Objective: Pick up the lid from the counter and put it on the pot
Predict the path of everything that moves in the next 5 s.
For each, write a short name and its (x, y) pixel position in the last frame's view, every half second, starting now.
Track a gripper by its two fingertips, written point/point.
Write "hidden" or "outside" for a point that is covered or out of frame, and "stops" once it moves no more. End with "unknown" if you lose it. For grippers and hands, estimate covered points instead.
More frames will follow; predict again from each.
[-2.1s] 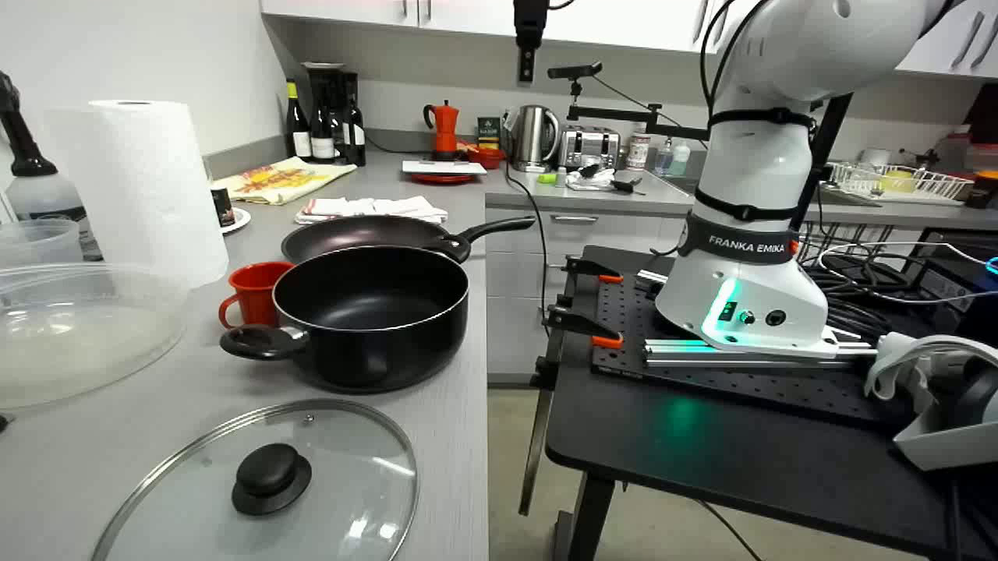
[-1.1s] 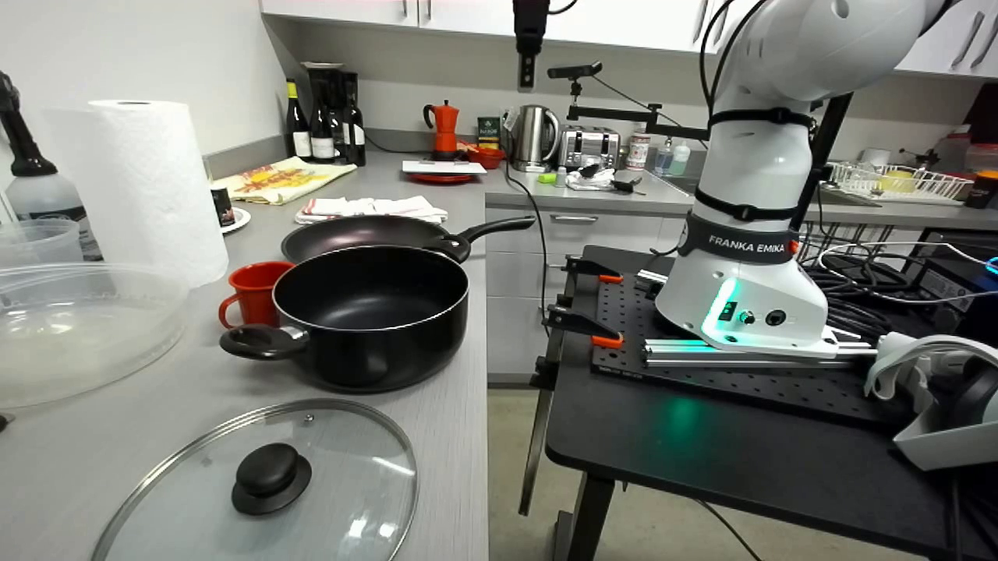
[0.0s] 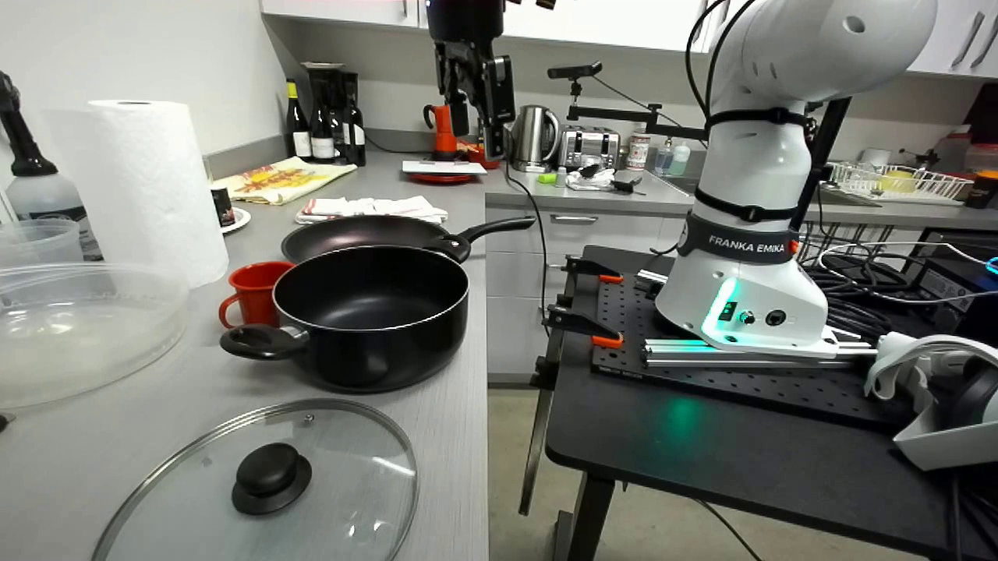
gripper: (460, 135)/(491, 158) (403, 168)/(448, 195) (336, 225)/(391, 252) (291, 301)/(363, 324) (271, 368)/(360, 384) (246, 425)/(345, 429) (220, 444)/(316, 446) (211, 446)/(301, 451) (227, 454)/(291, 458) (242, 459)/(262, 460) (227, 455)/(270, 459)

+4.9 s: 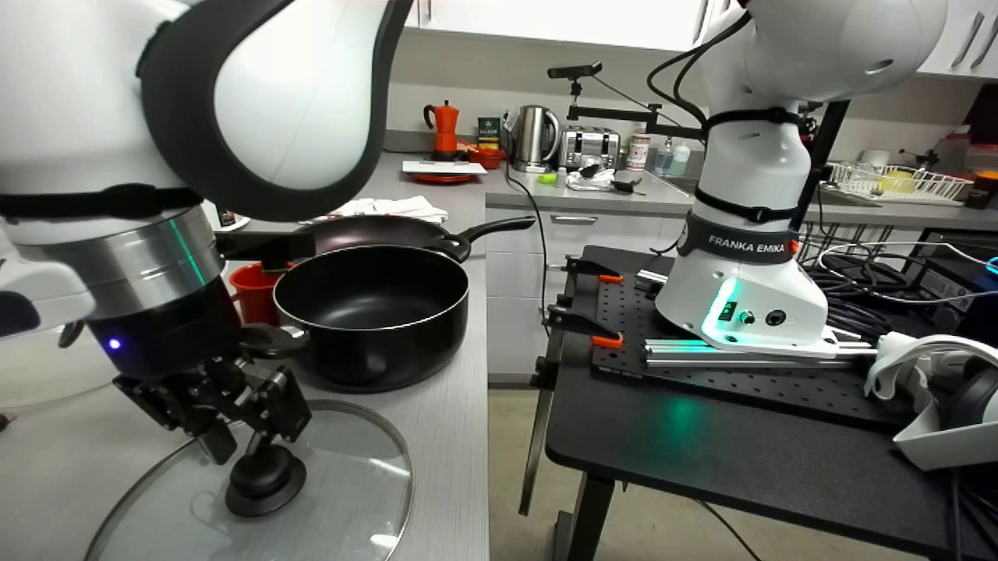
glass lid with black knob: (254, 502) (254, 502) (254, 502) (255, 504) (260, 507) (264, 513) (253, 510) (252, 494) (242, 479) (218, 464) (209, 378)
gripper: (231, 456)/(267, 459) (201, 447)/(287, 454) (216, 451)/(304, 460) (245, 468)/(334, 477) (245, 477)/(336, 487) (248, 481)/(309, 489) (244, 476)/(293, 484) (257, 457)/(305, 468) (244, 417)/(301, 433) (232, 387)/(295, 407) (221, 320)/(275, 344)

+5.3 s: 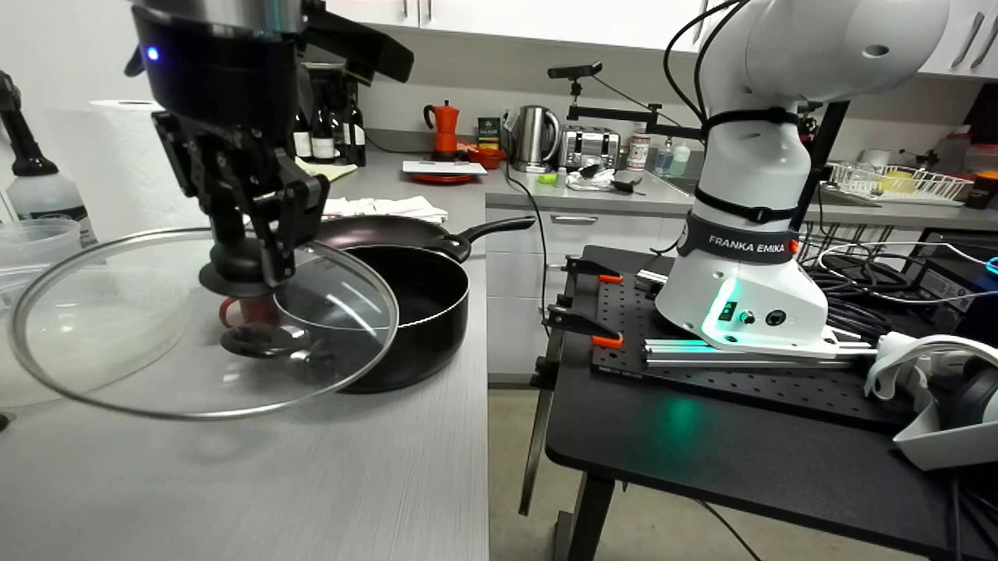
glass lid with black knob: (206, 323) (272, 282) (333, 246) (363, 247) (376, 254) (382, 257) (377, 260) (372, 271) (372, 278) stops
gripper: (232, 255)/(273, 280) (293, 206)/(318, 227) (341, 205)/(359, 224) (367, 210)/(381, 226) (379, 218)/(392, 234) (390, 220)/(403, 235) (380, 222)/(393, 237) (375, 233)/(388, 247) (376, 244)/(389, 258) stops

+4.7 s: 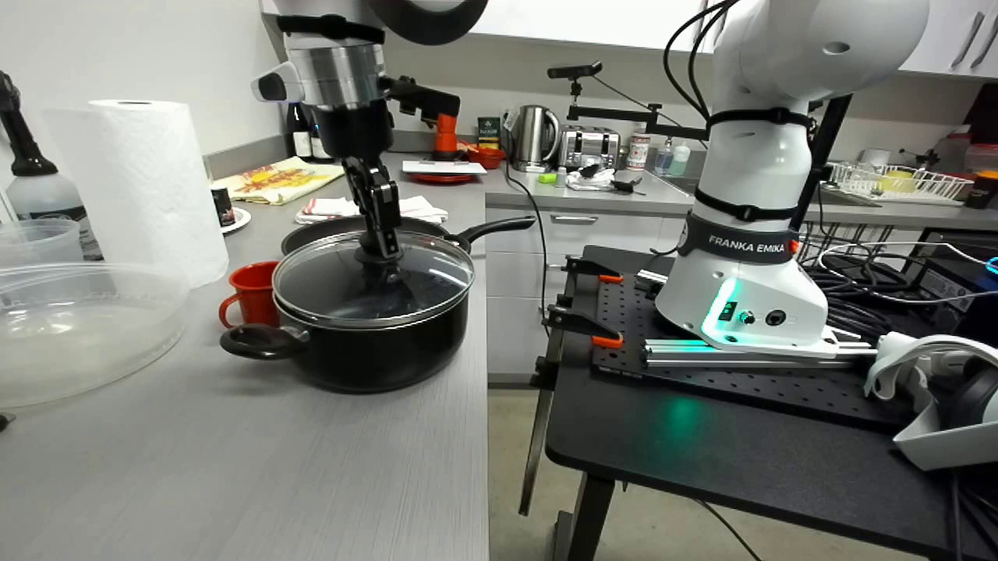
gripper: (377, 241)/(390, 255) (375, 245)/(386, 258) (371, 247)/(382, 260) (371, 246)/(382, 259) (371, 246)/(382, 259) (372, 246)/(383, 259) (374, 247)/(386, 260) (379, 245)/(398, 265) (378, 241)/(401, 264) (375, 226)/(397, 250) (376, 201)/(400, 226)

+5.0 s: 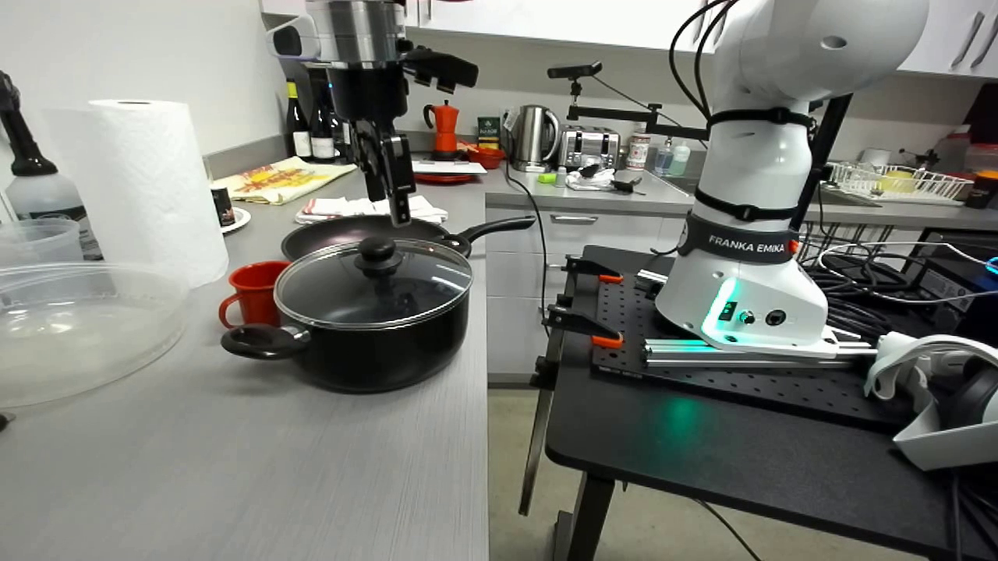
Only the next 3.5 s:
gripper: (376, 201)/(400, 226) (378, 204)/(401, 229) (382, 206)/(405, 230) (402, 227)/(428, 251) (411, 241)/(437, 266) (412, 256)/(439, 282) (412, 257)/(438, 282) (404, 239)/(429, 265)

